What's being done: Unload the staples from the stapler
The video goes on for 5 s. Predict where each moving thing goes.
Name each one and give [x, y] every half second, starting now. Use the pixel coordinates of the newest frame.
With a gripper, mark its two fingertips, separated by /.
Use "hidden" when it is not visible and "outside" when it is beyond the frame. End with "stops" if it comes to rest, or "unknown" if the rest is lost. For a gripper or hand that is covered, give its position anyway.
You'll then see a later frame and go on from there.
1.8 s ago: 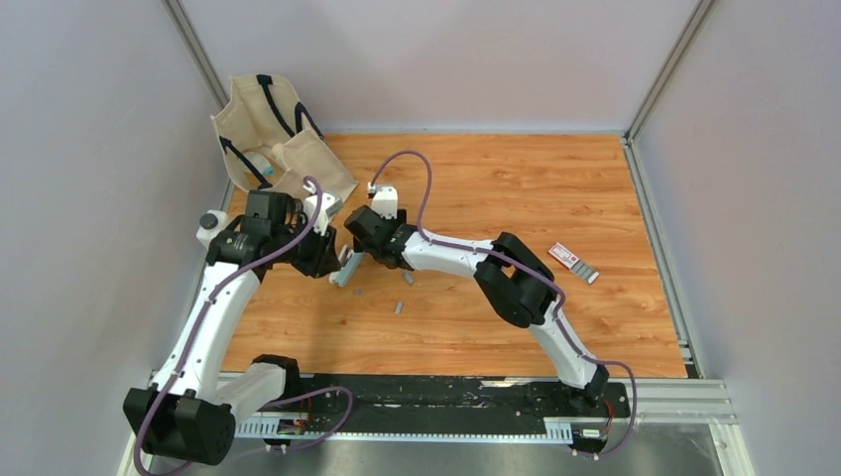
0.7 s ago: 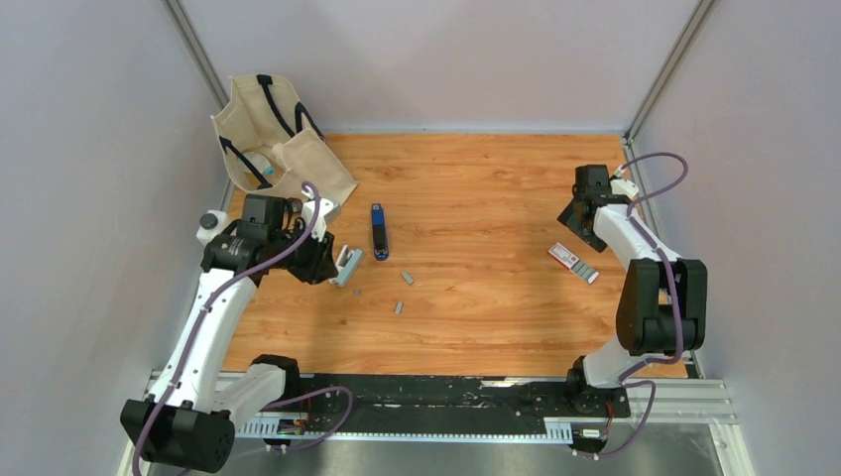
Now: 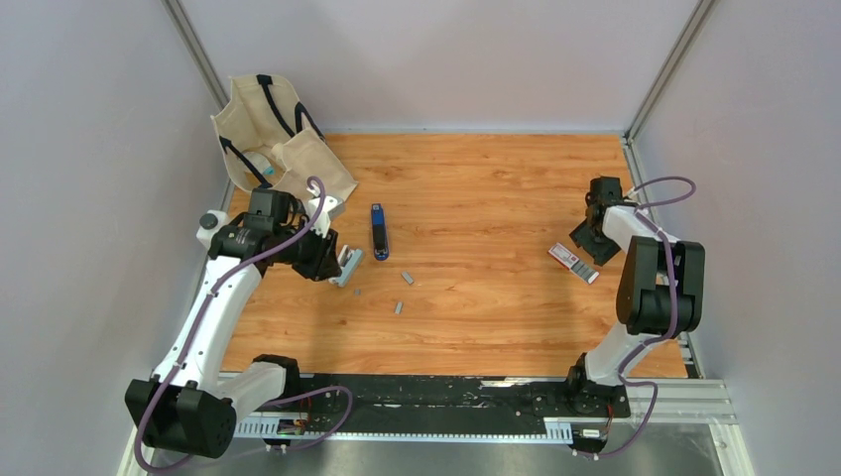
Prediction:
open red-and-white staple box: [574, 263] [573, 263] [566, 265] [548, 272] [532, 284] [527, 293] [527, 296] [527, 296] [527, 296] [523, 295] [515, 291]
robot's right gripper: [582, 246]/[597, 261] [582, 253]/[594, 265] [571, 256]/[581, 268] [547, 259]/[558, 271] [528, 266]/[538, 277] [509, 269]/[523, 282] [550, 266]/[570, 288] [544, 276]/[563, 296] [542, 275]/[560, 294] [532, 283]/[551, 301] [523, 285]/[542, 302]

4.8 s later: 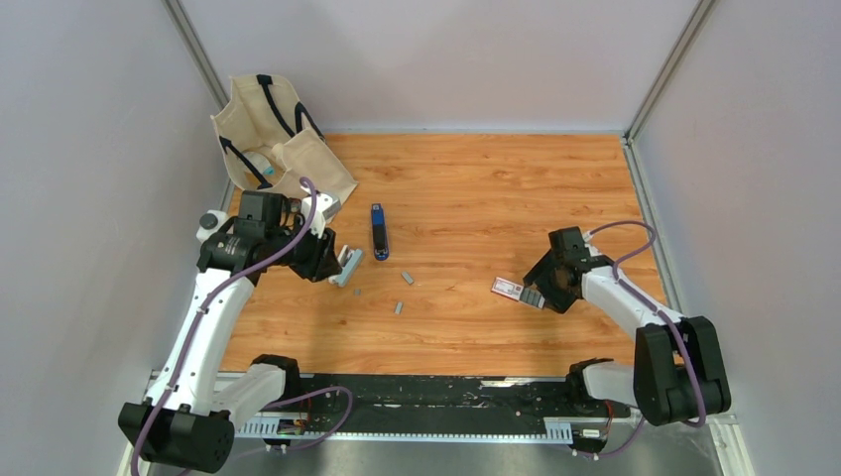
open red-and-white staple box: [518, 293] [512, 289] [503, 289] [483, 287] [466, 288] [460, 287] stops
robot's left gripper: [333, 262]/[341, 269] [332, 262]/[340, 269] [331, 264]/[340, 271] [329, 265]/[338, 272] [327, 267]/[336, 275] [325, 271]/[334, 278] [321, 271]/[330, 278] [319, 274]/[329, 281] [304, 272]/[315, 279] [280, 265]/[309, 282] [275, 263]/[305, 280]
robot's right gripper: [526, 286]/[545, 303] [519, 284]/[539, 300] [510, 284]/[531, 299] [488, 281]/[510, 294] [470, 283]/[493, 294] [465, 281]/[489, 291] [470, 278]/[499, 288] [457, 231]/[481, 237] [435, 245]/[455, 243] [398, 260]/[425, 248] [394, 276]/[414, 264]

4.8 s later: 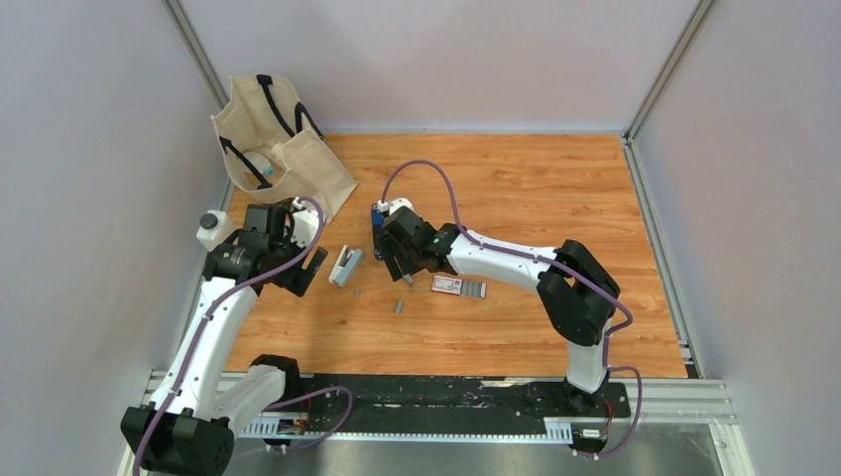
robot's right gripper: [395, 269]/[417, 257] [395, 281]/[414, 269] [399, 282]/[414, 274] [401, 277]/[408, 273] [410, 275]/[413, 274] [439, 261]/[444, 261] [463, 276]/[468, 277] [466, 280]/[471, 281] stops

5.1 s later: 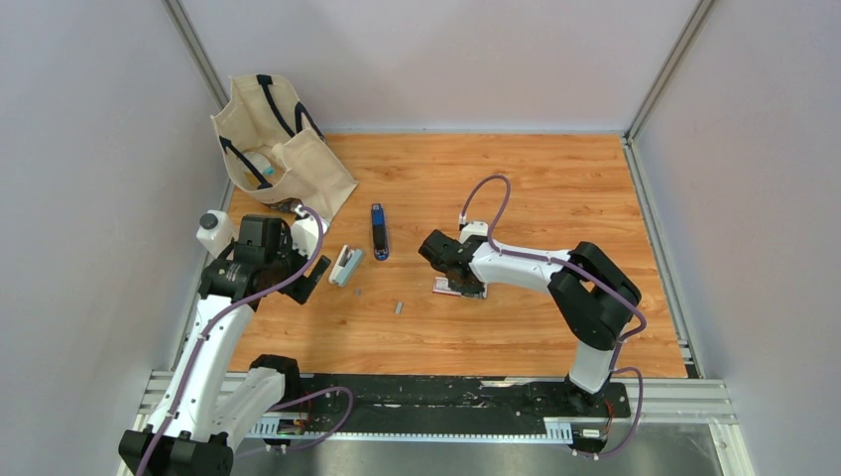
robot's left gripper: [283, 265]/[312, 285] [283, 265]/[312, 286] [283, 266]/[312, 286] [285, 266]/[314, 287] [286, 266]/[314, 287] [285, 266]/[314, 287] [285, 266]/[314, 287] [301, 265]/[327, 286] [322, 259]/[344, 278] [328, 255]/[350, 275] [329, 255]/[351, 275]
robot's right gripper: [468, 284]/[473, 285] [466, 282]/[472, 283] [460, 276]/[472, 278] [466, 282]/[468, 282] [465, 291]/[466, 291] [464, 292]/[466, 292] [461, 282]/[468, 283] [496, 290]/[498, 291] [488, 276]/[490, 277] stops

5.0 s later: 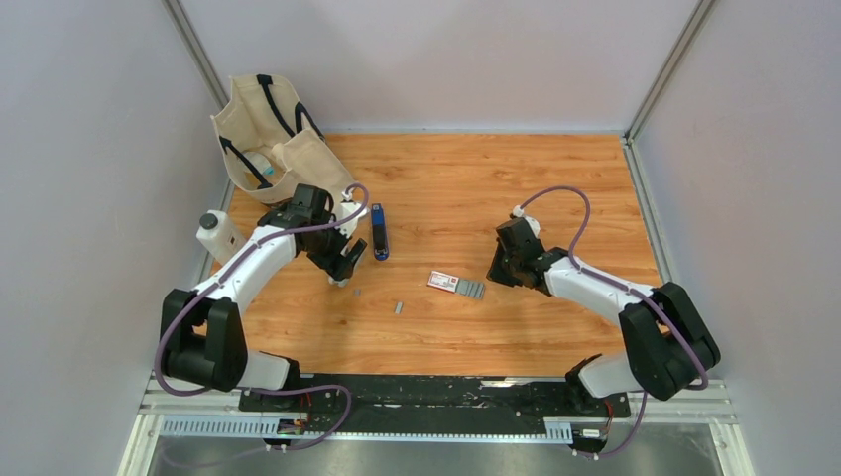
robot's left gripper: [329, 255]/[351, 275] [335, 251]/[356, 271] [355, 244]/[374, 266] [361, 247]/[379, 270] [369, 245]/[386, 269] [382, 251]/[396, 277] [390, 250]/[403, 277] [390, 250]/[403, 278] [355, 222]/[375, 249] [366, 290]/[386, 311] [387, 293]/[409, 309]
robot's right gripper: [488, 275]/[489, 276] [484, 283]/[484, 283] [482, 284]/[483, 284] [478, 283]/[480, 283] [481, 279]/[483, 280] [483, 286]/[483, 286] [479, 286]/[479, 287] [482, 284]/[486, 286] [444, 274]/[456, 275] [478, 265]/[494, 268] [493, 268]/[508, 271]

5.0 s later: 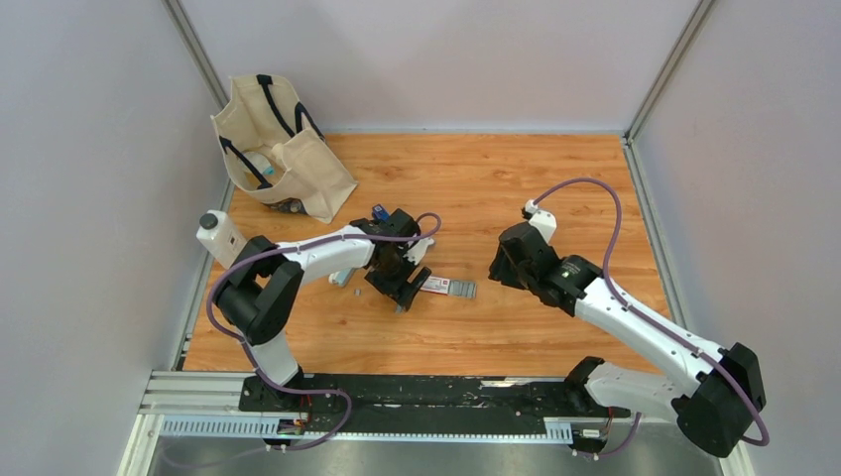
small grey staple strip: [398, 308] [398, 308] [398, 308] [398, 308] [398, 308] [398, 308] [400, 309] [407, 293] [425, 246] [434, 222] [433, 212]
robot's left gripper: [387, 293]/[409, 309] [392, 294]/[407, 304] [396, 297]/[406, 303] [397, 301]/[405, 306] [396, 301]/[409, 309] [396, 301]/[406, 307] [403, 307]/[403, 307] [410, 296]/[410, 296] [427, 224]/[427, 224] [440, 209]/[440, 209] [438, 202]/[438, 202]
robot's right gripper: [492, 268]/[507, 272] [499, 272]/[513, 276] [500, 272]/[514, 276] [503, 270]/[516, 274] [506, 270]/[519, 274] [508, 269]/[521, 273] [509, 270]/[522, 273] [501, 257]/[515, 261] [463, 223]/[479, 223] [443, 206]/[453, 203] [437, 215]/[443, 212]

